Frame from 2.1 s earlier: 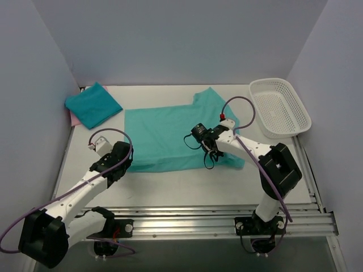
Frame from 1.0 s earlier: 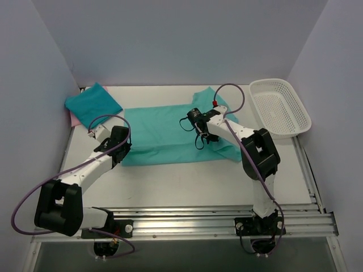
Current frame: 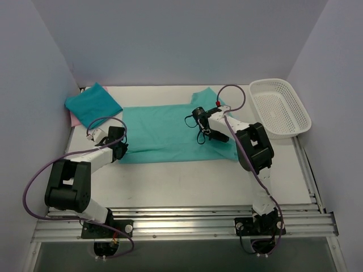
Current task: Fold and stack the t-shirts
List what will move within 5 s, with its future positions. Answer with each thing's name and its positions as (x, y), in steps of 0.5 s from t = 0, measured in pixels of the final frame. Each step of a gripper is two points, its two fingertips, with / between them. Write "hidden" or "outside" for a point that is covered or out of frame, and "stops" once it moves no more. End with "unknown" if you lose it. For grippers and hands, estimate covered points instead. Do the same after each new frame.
left gripper: (125, 152)/(126, 151) (119, 155)/(131, 138) (117, 153)/(129, 136) (116, 153)/(128, 137) (116, 155)/(128, 139) (118, 156)/(129, 141) (118, 156)/(129, 141) (118, 156)/(129, 141) (117, 156)/(128, 141) (115, 153)/(127, 138) (115, 141)/(127, 125)
right gripper: (201, 132)/(203, 130) (206, 127)/(216, 117) (213, 147)/(222, 137) (214, 149)/(223, 140) (215, 147)/(224, 139) (219, 147)/(224, 142) (222, 144)/(224, 142) (222, 140)/(224, 138) (225, 137)/(227, 136) (220, 129)/(228, 122) (207, 102)/(222, 97)

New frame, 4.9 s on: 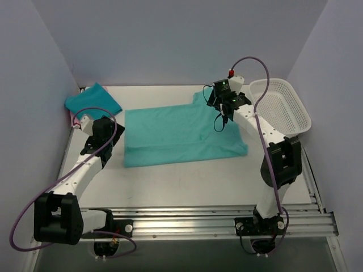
left gripper: (113, 144)/(125, 128) (123, 130)/(135, 117) (127, 124)/(139, 111) (128, 123)/(141, 111) (128, 123)/(141, 111) (124, 123)/(137, 111) (121, 115)/(133, 104) (123, 115)/(135, 104) (126, 113)/(135, 105) (130, 110)/(134, 107) (130, 110)/(133, 107)
right gripper: (208, 104)/(223, 98) (204, 97)/(218, 94) (225, 85)/(240, 88) (211, 92)/(225, 96) (206, 94)/(218, 99) (212, 95)/(218, 99) (216, 98)/(218, 99) (216, 99)/(218, 100) (216, 99)/(218, 100) (217, 99)/(219, 100) (220, 99)/(222, 100)

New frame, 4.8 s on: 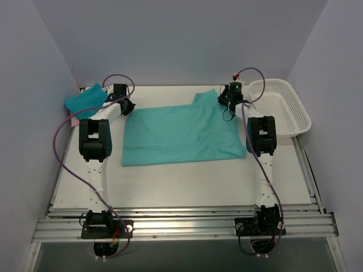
light turquoise t-shirt: (185, 131) (184, 133) (184, 138) (184, 144) stops
left gripper: (131, 110)/(134, 107) (129, 110)/(132, 108) (127, 118)/(129, 116) (128, 131)/(130, 129) (122, 149)/(134, 139) (115, 154)/(133, 136) (116, 152)/(133, 134) (117, 152)/(135, 134) (119, 152)/(136, 135) stops
right gripper: (219, 100)/(221, 101) (222, 97)/(224, 98) (224, 107)/(226, 108) (227, 125)/(228, 127) (225, 136)/(235, 140) (219, 127)/(235, 135) (211, 125)/(226, 133) (215, 134)/(222, 137) (216, 140)/(227, 145) (210, 134)/(223, 139) (211, 125)/(218, 129)

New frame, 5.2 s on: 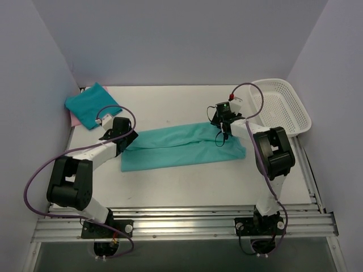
right gripper: (212, 122)/(217, 125) (215, 125)/(217, 126) (217, 129)/(219, 130) (220, 132)/(222, 134) (220, 141)/(222, 142) (218, 150)/(220, 151) (217, 156)/(219, 157) (211, 160)/(223, 168) (211, 138)/(220, 143) (207, 141)/(210, 143) (208, 153)/(210, 155)

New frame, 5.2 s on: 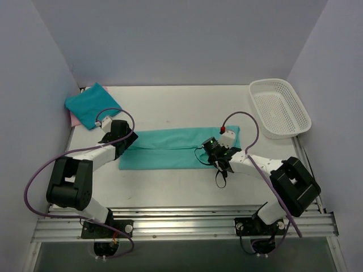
light turquoise t-shirt: (181, 148) (181, 148) (181, 148) (181, 148) (179, 146) (174, 142) (168, 135) (167, 123) stops
right gripper: (209, 159)/(211, 161) (208, 143)/(212, 145) (208, 150)/(211, 152) (208, 156)/(211, 158) (206, 155)/(209, 157) (203, 146)/(205, 148) (197, 130)/(199, 131) (192, 102)/(194, 104) (178, 115)/(186, 120) (158, 141)/(172, 149) (144, 160)/(153, 164)

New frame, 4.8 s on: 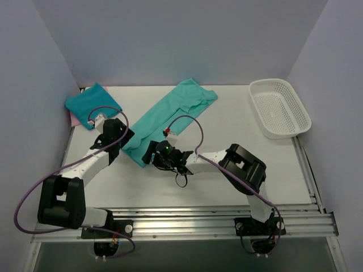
light turquoise t-shirt: (168, 121) (168, 121) (174, 124) (193, 132) (200, 135) (200, 135) (200, 135) (200, 135) (200, 135) (200, 135) (196, 140)
left gripper: (118, 150)/(134, 133) (115, 152)/(130, 135) (115, 152)/(130, 135) (126, 154)/(141, 139) (153, 173)/(170, 162) (163, 184)/(180, 173) (170, 183)/(186, 173) (176, 180)/(191, 169) (182, 178)/(196, 168) (186, 177)/(191, 173) (178, 183)/(181, 180)
right gripper: (145, 160)/(158, 167) (144, 159)/(146, 161) (164, 163)/(166, 165) (204, 172)/(206, 173) (216, 167)/(228, 179) (215, 171)/(227, 182) (216, 173)/(225, 182) (217, 173)/(223, 181) (219, 177)/(222, 181) stops

